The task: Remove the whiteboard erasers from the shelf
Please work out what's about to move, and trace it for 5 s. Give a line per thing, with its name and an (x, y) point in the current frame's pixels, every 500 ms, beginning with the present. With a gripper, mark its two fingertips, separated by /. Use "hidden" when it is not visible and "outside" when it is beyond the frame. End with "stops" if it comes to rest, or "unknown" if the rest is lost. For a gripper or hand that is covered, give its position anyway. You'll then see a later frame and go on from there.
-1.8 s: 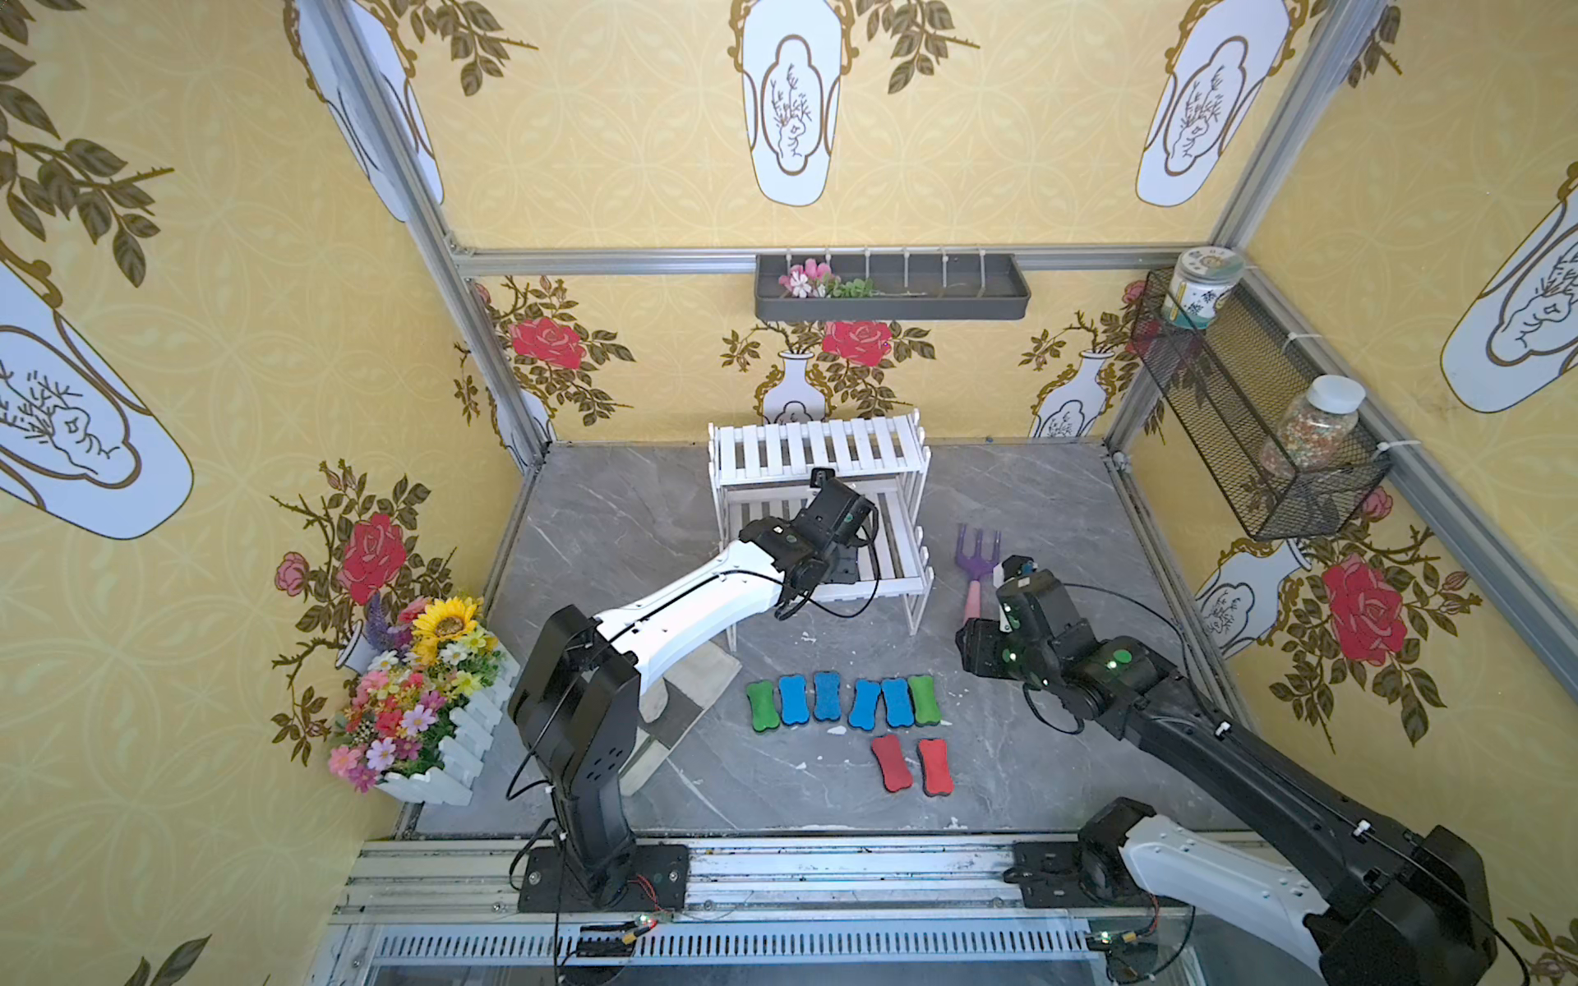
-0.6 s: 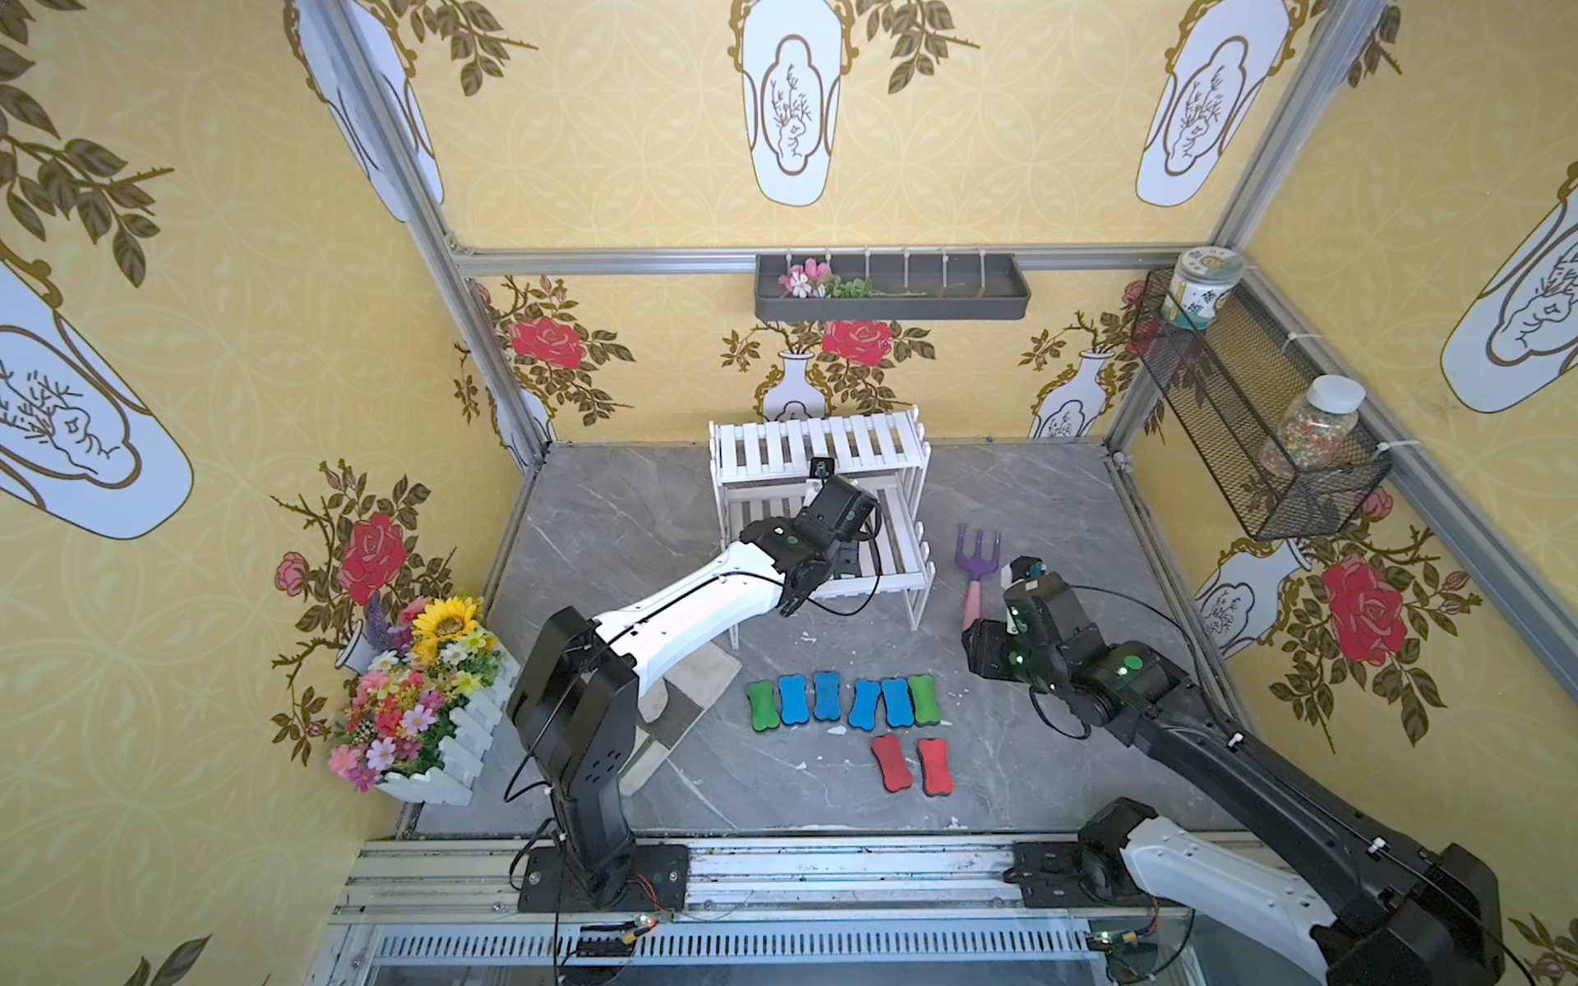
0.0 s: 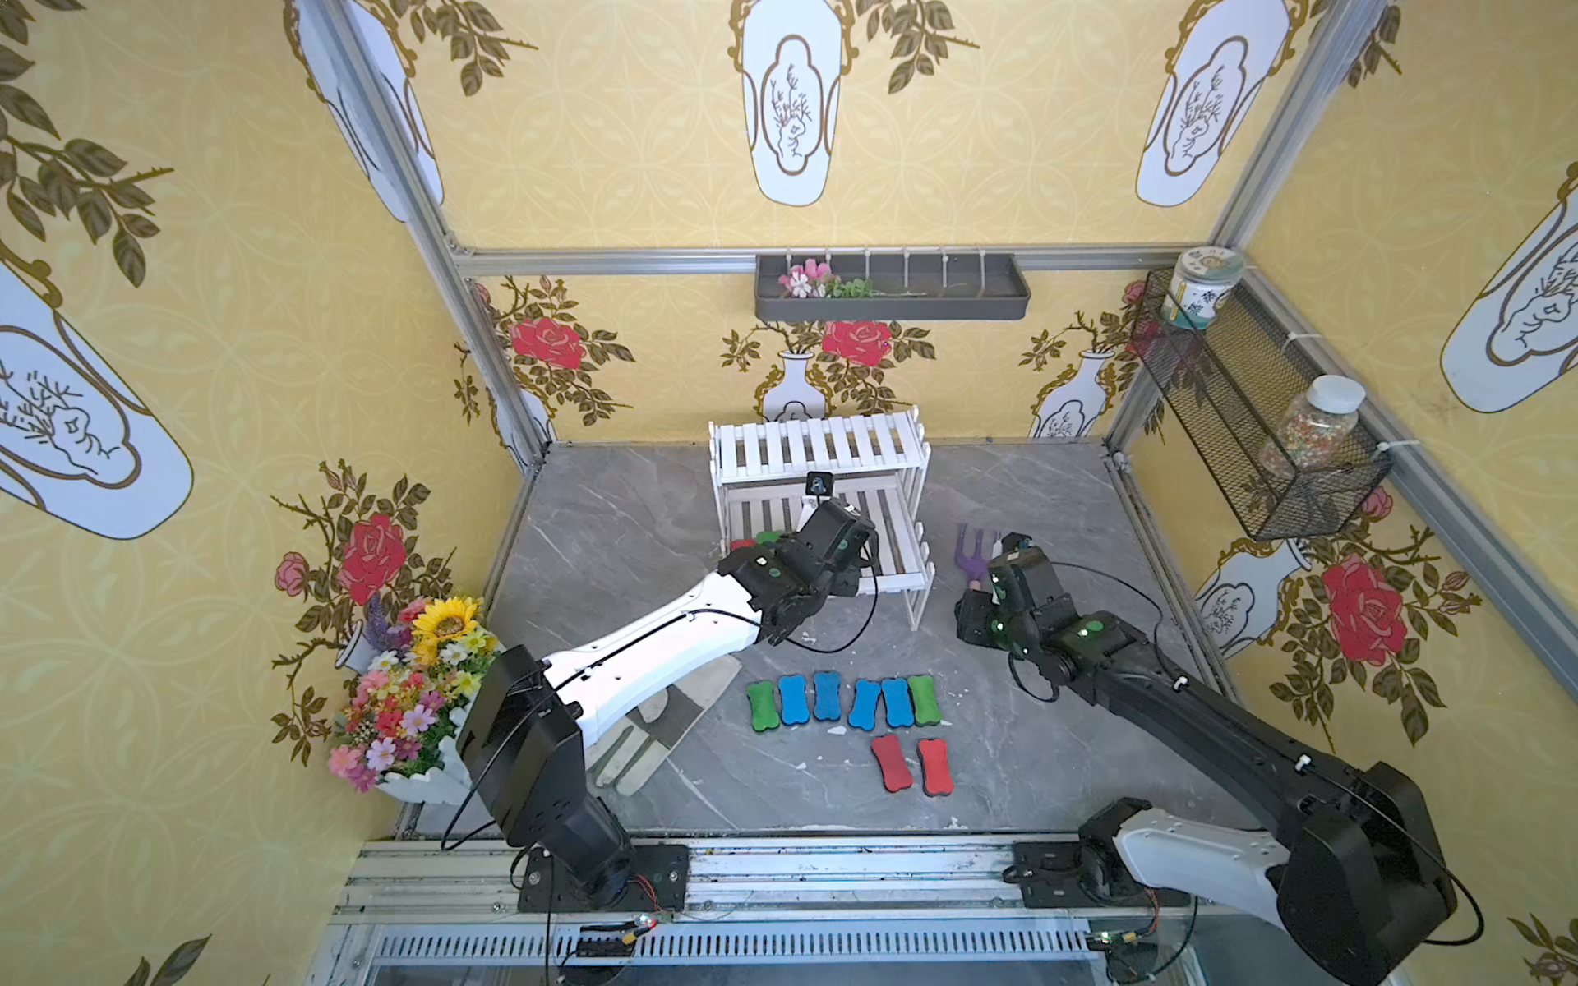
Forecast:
robot's left gripper: (807, 549)/(847, 552) (783, 559)/(826, 561) (786, 556)/(830, 557) (785, 552)/(826, 554) (783, 552)/(824, 555) (777, 551)/(819, 554) (782, 553)/(816, 556) (782, 552)/(815, 554) (786, 549)/(812, 551) (796, 588)/(825, 589) (826, 714)/(855, 717)
robot's right gripper: (957, 608)/(990, 615) (935, 570)/(964, 577) (900, 576)/(930, 580) (925, 571)/(957, 576) (929, 572)/(961, 577) (929, 572)/(962, 577) (933, 569)/(965, 575) (934, 569)/(967, 574) (935, 565)/(968, 571) (939, 564)/(972, 569) (955, 560)/(988, 567)

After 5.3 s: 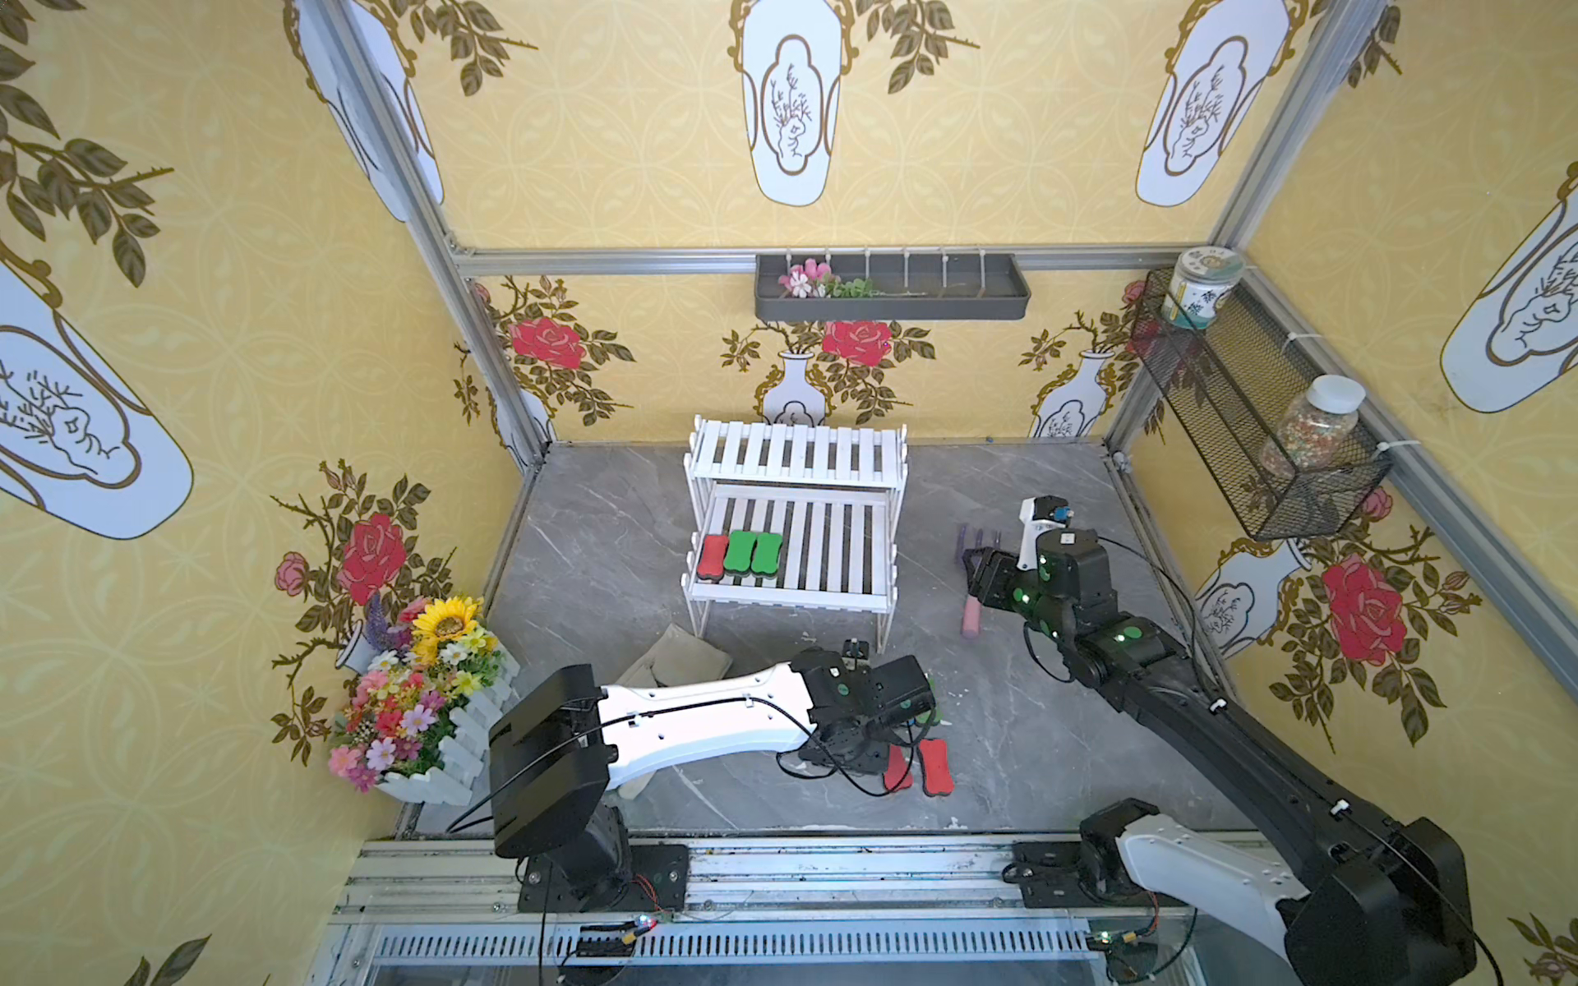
robot's left gripper: (839, 749)/(865, 753) (834, 754)/(863, 759) (822, 730)/(870, 737) (757, 617)/(813, 611) (717, 577)/(785, 570) (689, 574)/(756, 565) (681, 583)/(748, 574) (722, 564)/(776, 558) (749, 548)/(802, 549) (760, 547)/(807, 549) (761, 544)/(805, 546)
robot's right gripper: (966, 554)/(999, 562) (976, 550)/(1009, 559) (980, 547)/(1016, 557) (952, 556)/(986, 561) (844, 652)/(871, 634) (789, 624)/(819, 605) (837, 594)/(872, 585) (846, 588)/(884, 578) (874, 601)/(911, 589) (895, 596)/(933, 587) (903, 598)/(941, 589)

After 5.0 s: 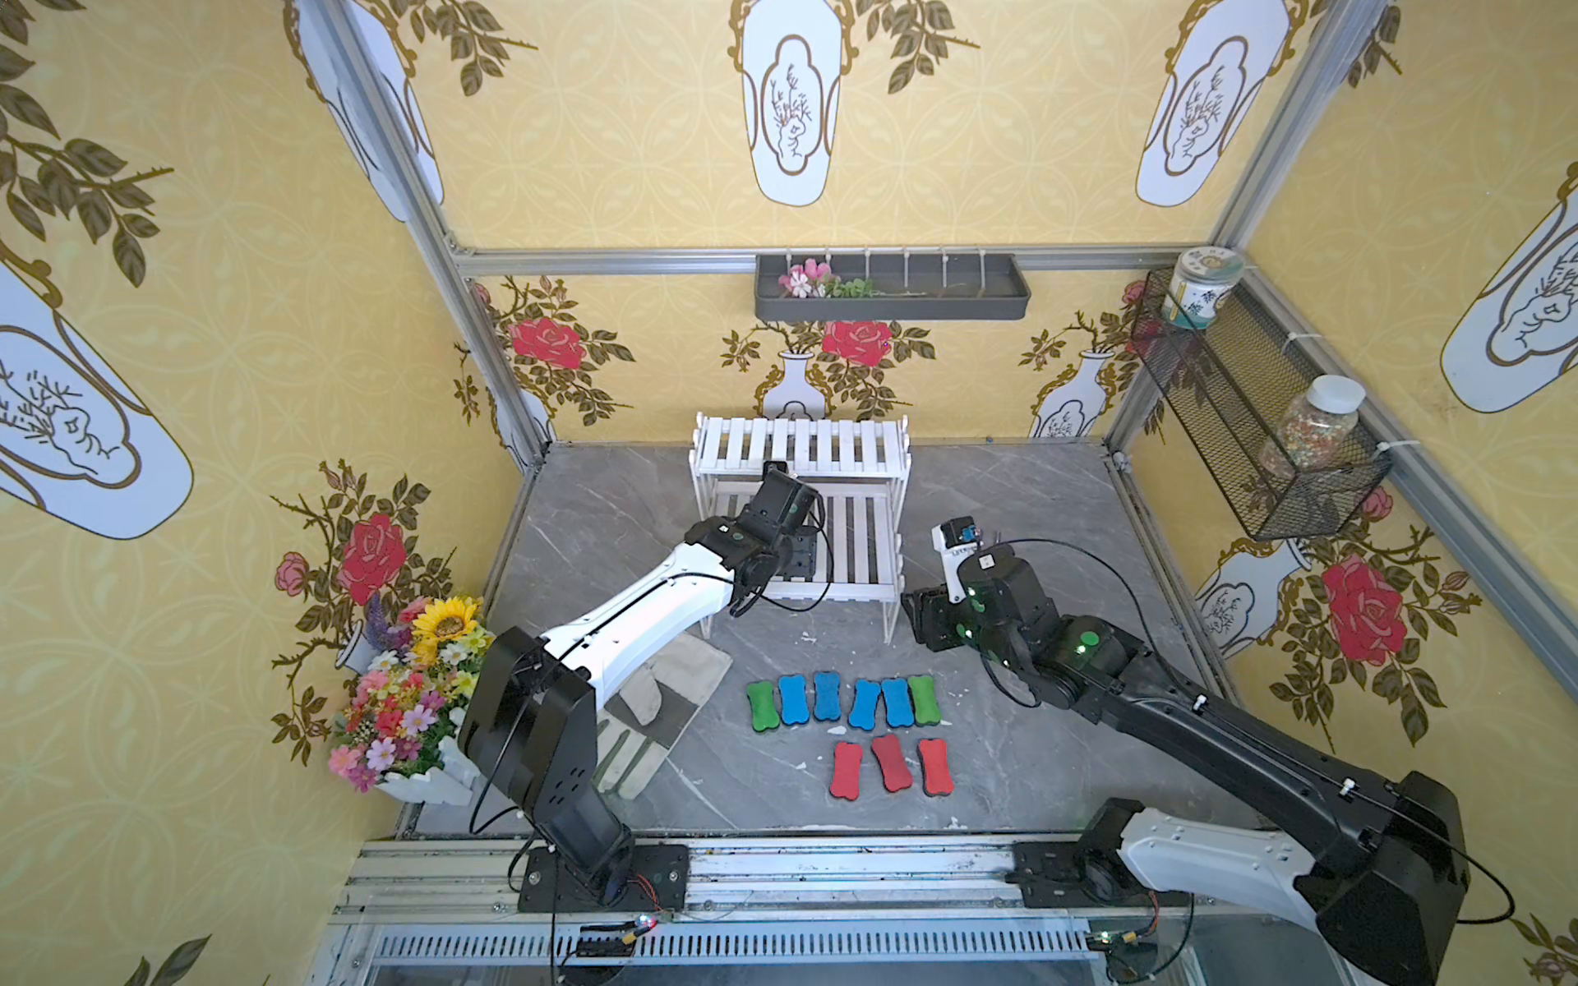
robot's left gripper: (761, 544)/(805, 546) (758, 549)/(801, 550) (764, 554)/(796, 554) (772, 548)/(801, 549) (770, 556)/(798, 557) (782, 556)/(808, 556) (782, 700)/(811, 701) (795, 747)/(820, 750) (803, 753)/(829, 757) (796, 749)/(839, 757) (764, 635)/(816, 631)
robot's right gripper: (903, 597)/(940, 589) (905, 597)/(942, 589) (910, 594)/(948, 587) (913, 593)/(951, 586) (921, 593)/(960, 586) (921, 577)/(959, 572) (939, 538)/(976, 538) (953, 527)/(989, 529) stops

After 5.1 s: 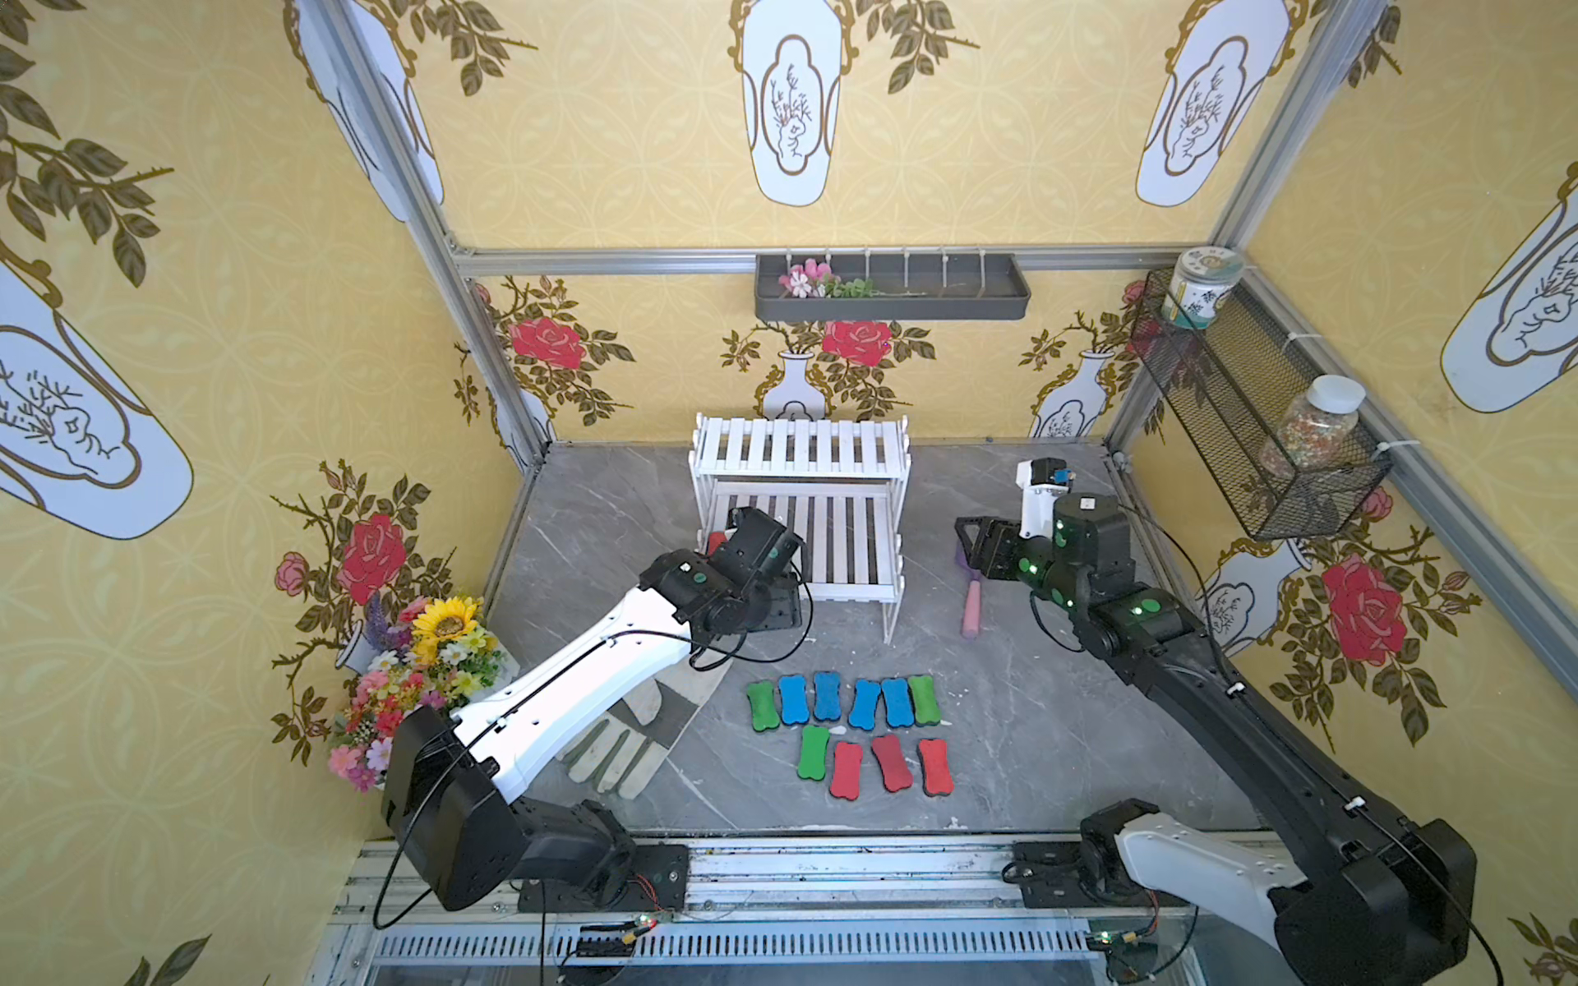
robot's left gripper: (743, 608)/(792, 603) (727, 549)/(769, 549) (729, 548)/(769, 549) (727, 552)/(767, 553) (730, 554)/(765, 555) (730, 551)/(764, 552) (728, 551)/(763, 551) (737, 550)/(763, 551) (740, 535)/(768, 532) (749, 670)/(779, 668) (742, 759)/(772, 757)

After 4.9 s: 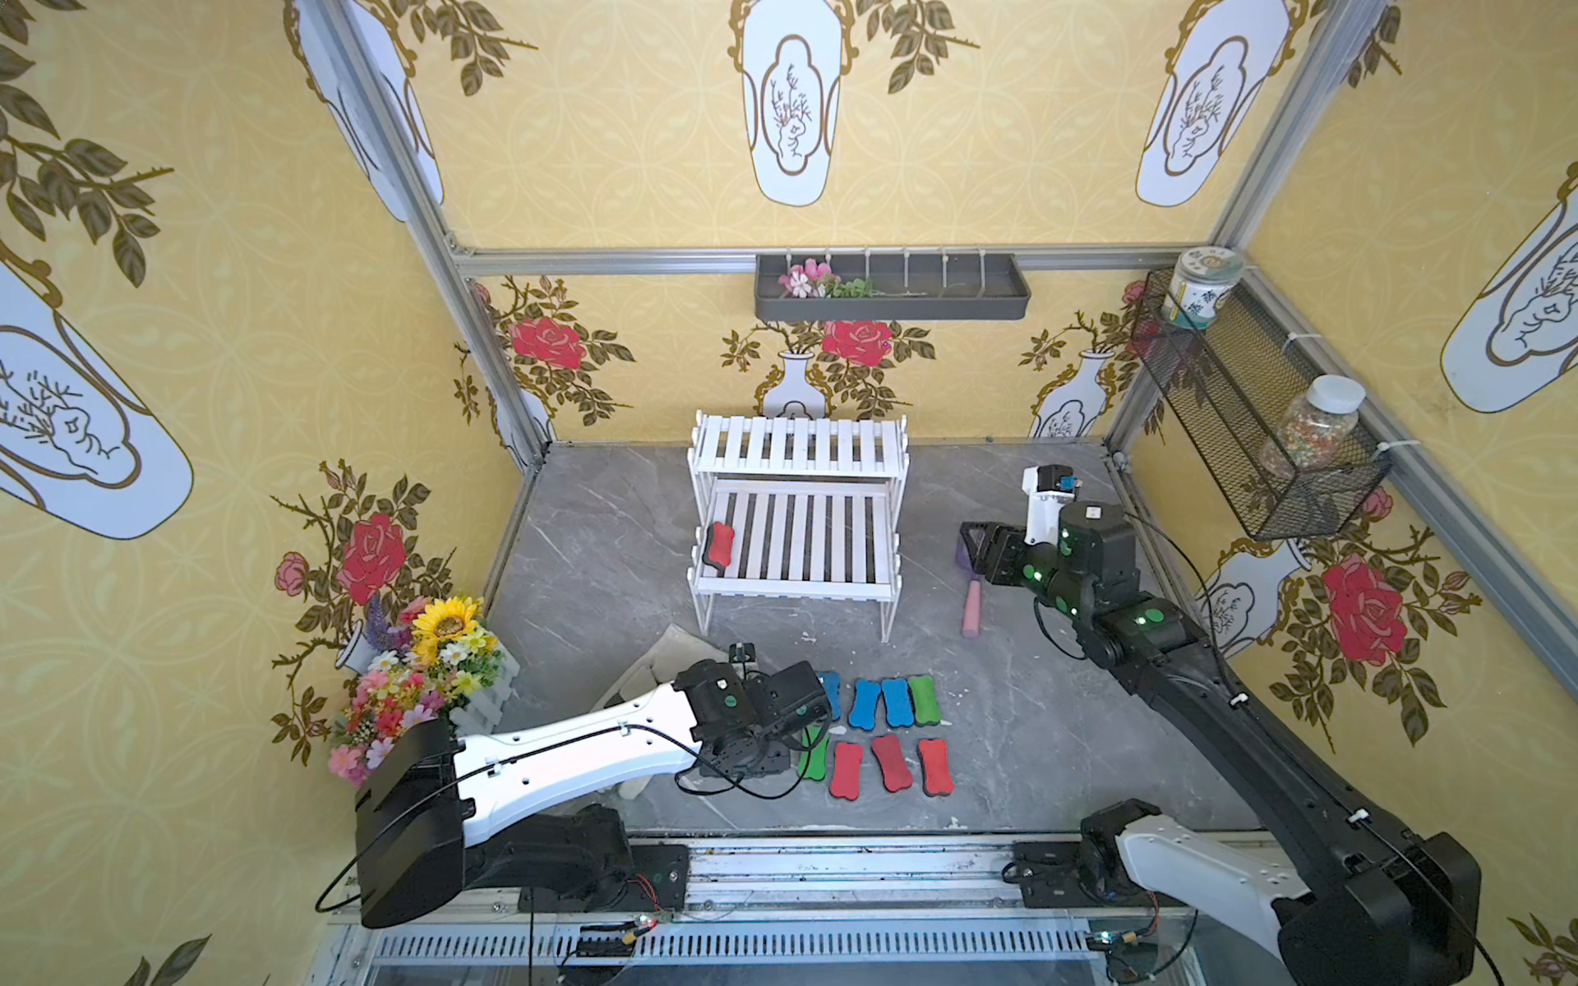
robot's left gripper: (738, 754)/(768, 752) (763, 758)/(790, 758) (770, 753)/(806, 755) (754, 652)/(805, 644) (705, 573)/(760, 562) (681, 545)/(736, 533) (637, 555)/(707, 534) (629, 562)/(701, 544) (626, 568)/(699, 552) stops
robot's right gripper: (963, 527)/(999, 531) (966, 522)/(1002, 527) (968, 522)/(1004, 526) (963, 523)/(1000, 528) (923, 559)/(958, 558) (800, 590)/(833, 575) (715, 556)/(751, 548) (704, 551)/(740, 549) stops

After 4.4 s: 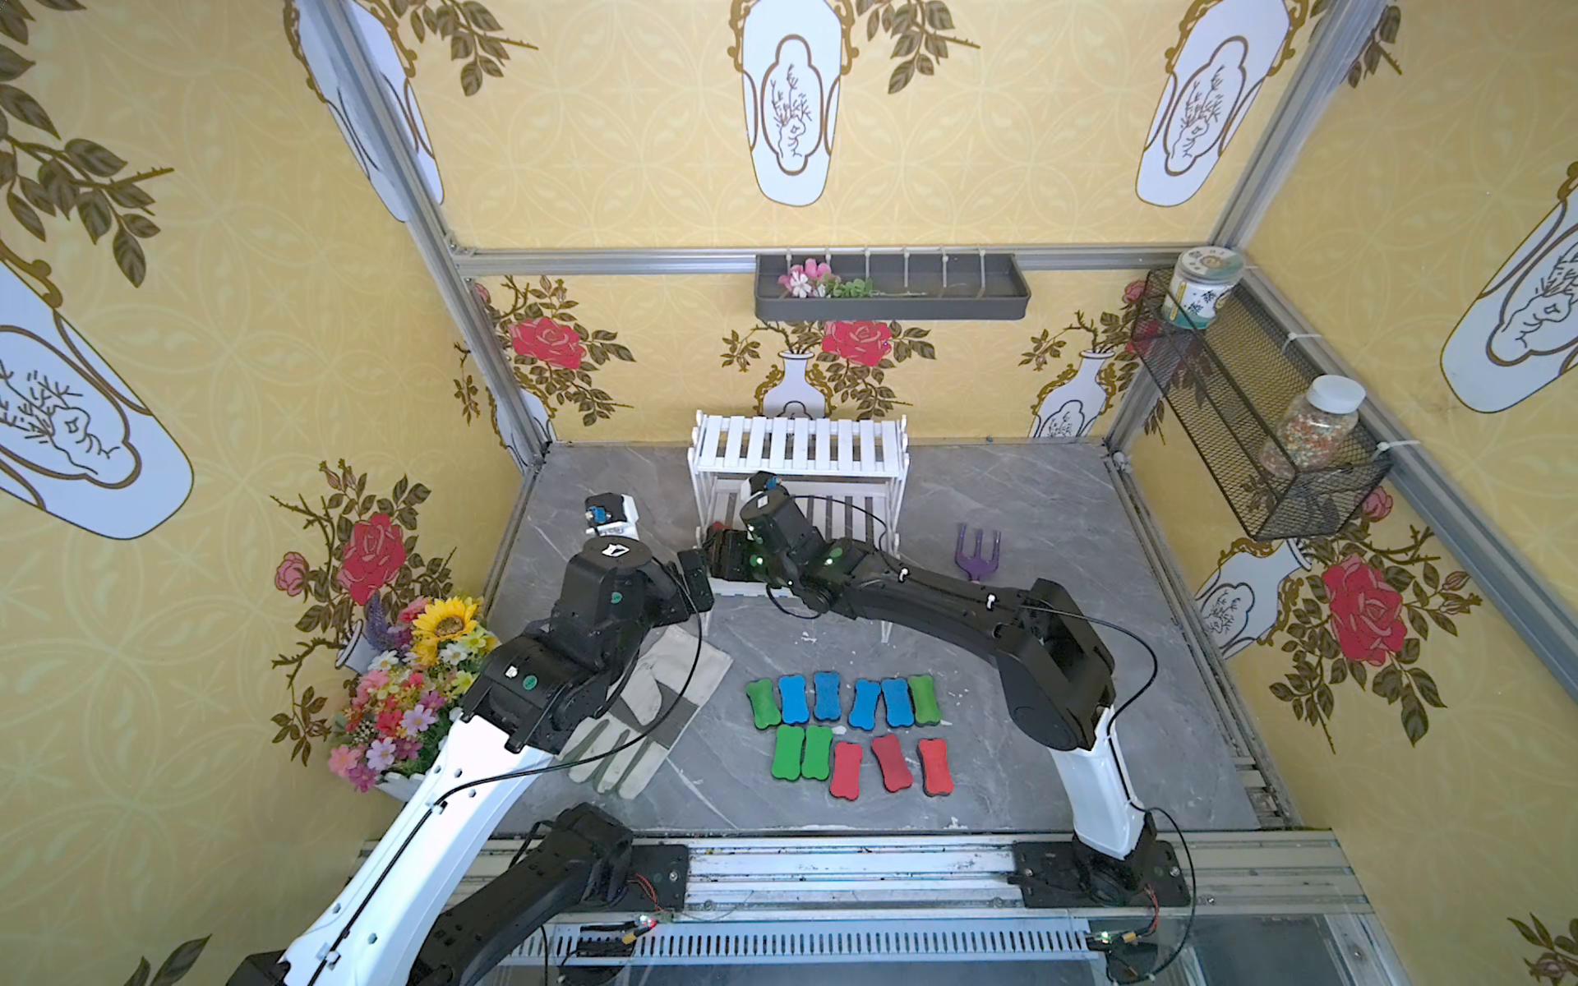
robot's right gripper: (704, 547)/(739, 550) (701, 545)/(732, 548) (708, 544)/(731, 547) (718, 536)/(747, 540) (717, 544)/(748, 546) (786, 543)/(820, 539) (845, 557)/(881, 555) (884, 541)/(922, 540) (752, 557)/(790, 552) (715, 546)/(750, 545) (709, 541)/(742, 540)

